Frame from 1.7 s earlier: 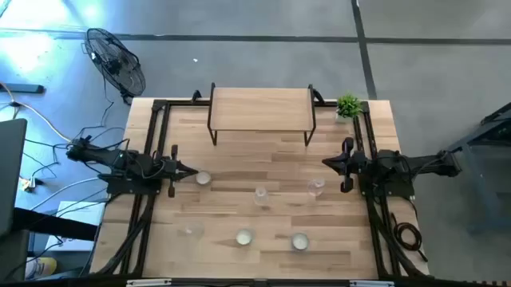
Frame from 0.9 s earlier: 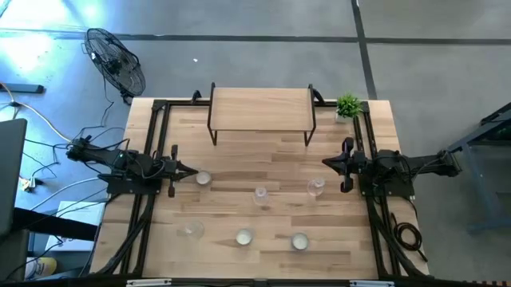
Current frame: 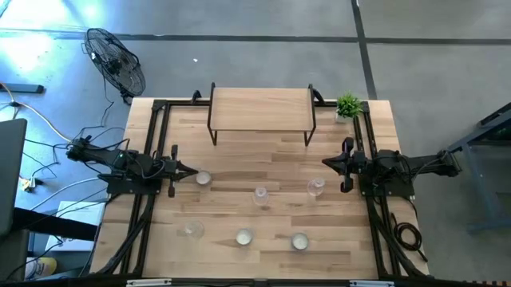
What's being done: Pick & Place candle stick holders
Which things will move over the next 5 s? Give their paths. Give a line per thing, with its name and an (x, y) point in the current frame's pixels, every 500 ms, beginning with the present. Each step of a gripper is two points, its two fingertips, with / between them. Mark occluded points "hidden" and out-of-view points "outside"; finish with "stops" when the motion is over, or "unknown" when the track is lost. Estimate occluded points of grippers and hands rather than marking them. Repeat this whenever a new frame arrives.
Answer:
robot's left gripper: (198, 172)/(198, 172) (198, 168)/(198, 168) (198, 159)/(198, 159) (198, 159)/(198, 159) (197, 182)/(197, 183) (197, 178)/(197, 179) (199, 167)/(199, 169) (198, 156)/(199, 167) stops
robot's right gripper: (322, 161)/(322, 161) (322, 161)/(322, 161) (322, 161)/(322, 161) (324, 156)/(324, 156) (324, 154)/(324, 152) (325, 149)/(327, 143) (326, 147)/(328, 140) (327, 145)/(331, 137) (336, 144)/(339, 134) (326, 164)/(328, 156) (319, 185)/(323, 179)

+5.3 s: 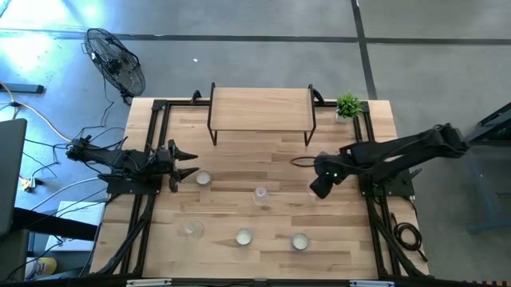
clear glass candlestick holder: (316, 187) (316, 187) hidden hidden hidden hidden hidden hidden (303, 183) (298, 153) (300, 119)
robot's right gripper: (317, 187)/(323, 182) (317, 187)/(322, 182) (313, 183)/(319, 179) (313, 184)/(319, 180) (313, 188)/(319, 183) (314, 188)/(318, 184) (316, 187)/(317, 186) (315, 188)/(315, 187) (311, 176)/(311, 176) (308, 148)/(308, 148) (308, 117)/(309, 116)

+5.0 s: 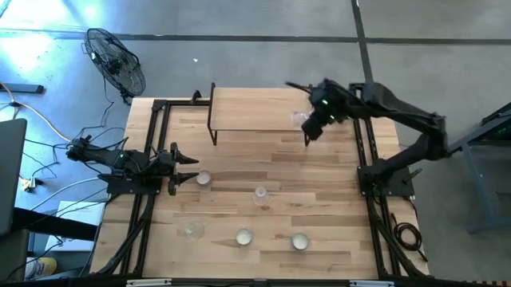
robot's right gripper: (308, 117)/(309, 116) (296, 93)/(296, 93) (305, 103)/(305, 103) (306, 105)/(306, 105) (303, 106)/(304, 105) (300, 107)/(302, 105) (300, 107)/(302, 105) (300, 103)/(301, 102) (291, 105)/(293, 104) (267, 141)/(267, 139) (258, 171)/(258, 170)

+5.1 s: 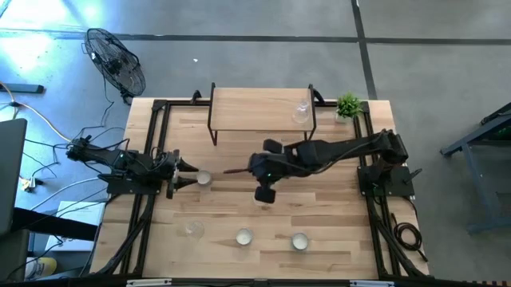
robot's right gripper: (253, 174)/(254, 173) (248, 186)/(248, 186) stops

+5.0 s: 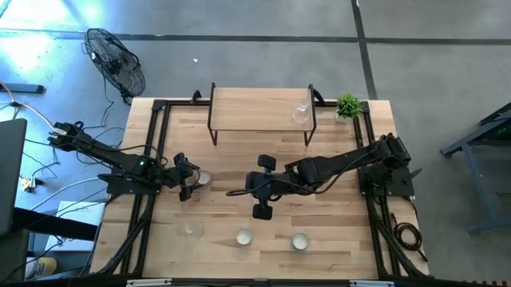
white candle in glass cup: (204, 179) (204, 179) (204, 179) (204, 177) (217, 178) stops
robot's left gripper: (199, 169)/(202, 185) (200, 169)/(203, 186) (203, 171)/(206, 188) (203, 172)/(206, 184) (205, 177)/(206, 181) (206, 177)/(206, 178) (205, 172)/(207, 183) (206, 173)/(210, 189) (210, 172)/(213, 188) (216, 168)/(218, 186) (213, 163)/(215, 181)

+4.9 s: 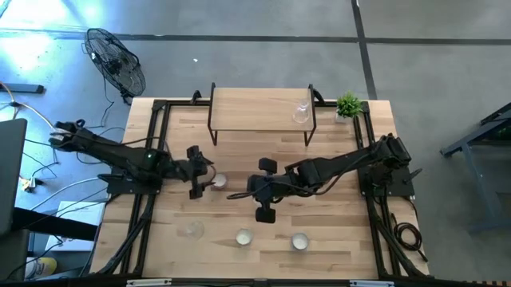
robot's left gripper: (214, 163)/(215, 182) (218, 165)/(219, 181) (220, 168)/(221, 185) (220, 169)/(221, 185) (219, 164)/(221, 181) (218, 161)/(222, 178) (218, 173)/(218, 190) stops

